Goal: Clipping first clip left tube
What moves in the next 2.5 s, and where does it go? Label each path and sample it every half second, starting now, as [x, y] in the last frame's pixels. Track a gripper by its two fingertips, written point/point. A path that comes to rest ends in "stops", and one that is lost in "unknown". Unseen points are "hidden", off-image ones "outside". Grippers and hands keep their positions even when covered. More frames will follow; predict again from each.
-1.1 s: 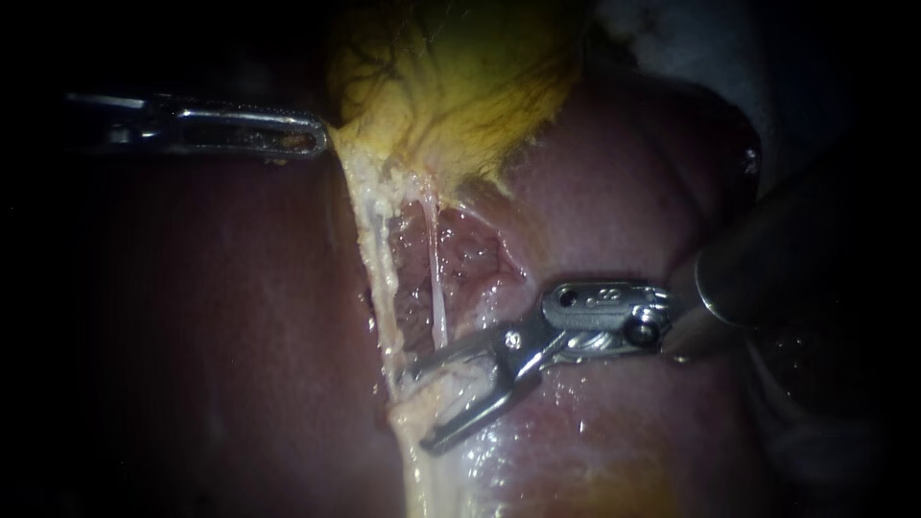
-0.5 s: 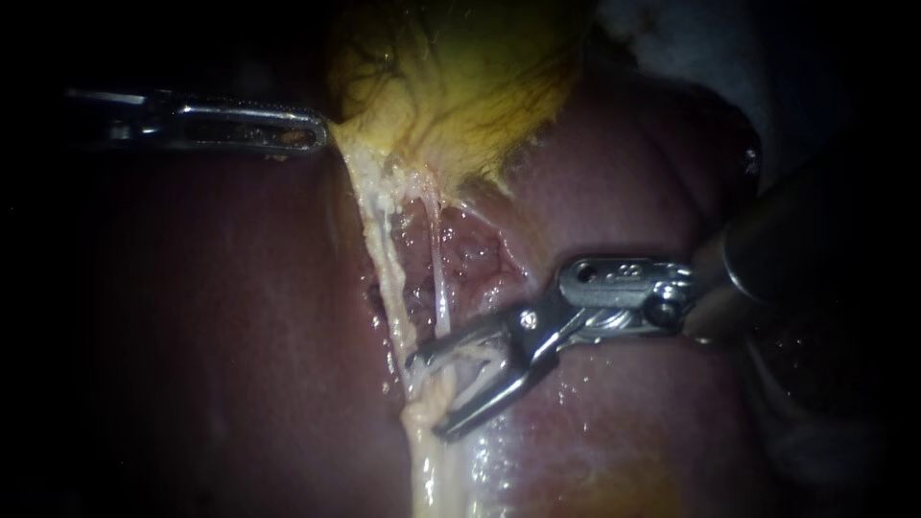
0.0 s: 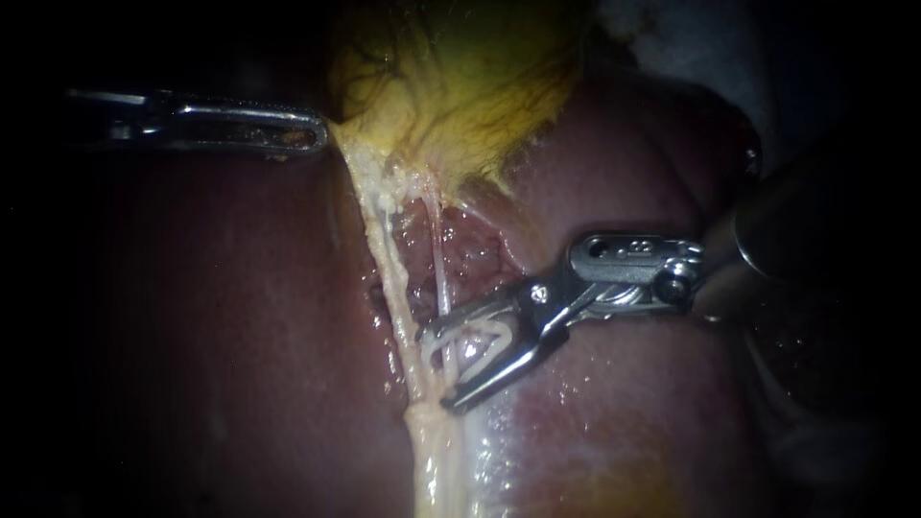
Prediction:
white surgical clip: [471, 348] [465, 332] [438, 329] [413, 353] [409, 377] [403, 370]
right gripper: [420, 337]/[448, 409] [418, 317]/[442, 388] [392, 313]/[414, 385] [367, 341]/[390, 408] [363, 371]/[383, 420] [354, 374]/[363, 399]

